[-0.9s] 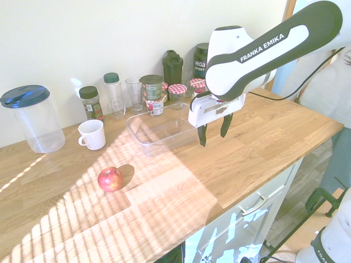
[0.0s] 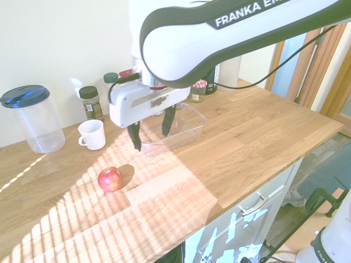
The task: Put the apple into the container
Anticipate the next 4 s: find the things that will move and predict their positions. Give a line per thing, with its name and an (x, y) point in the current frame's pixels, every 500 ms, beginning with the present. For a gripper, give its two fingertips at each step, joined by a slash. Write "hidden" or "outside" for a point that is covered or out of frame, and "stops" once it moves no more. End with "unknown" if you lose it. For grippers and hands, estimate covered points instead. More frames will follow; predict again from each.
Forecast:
red apple: (111, 179) (111, 179) (111, 179) (110, 179) (109, 180) (108, 177) (108, 155) (145, 104) (177, 117)
robot gripper: (139, 151)/(166, 136) (110, 187)/(135, 165) (100, 195)/(124, 173) (102, 194)/(123, 173) (99, 197)/(119, 177) (100, 192)/(118, 175) (98, 169)/(120, 153) (135, 114)/(156, 107) (167, 126)/(186, 118)

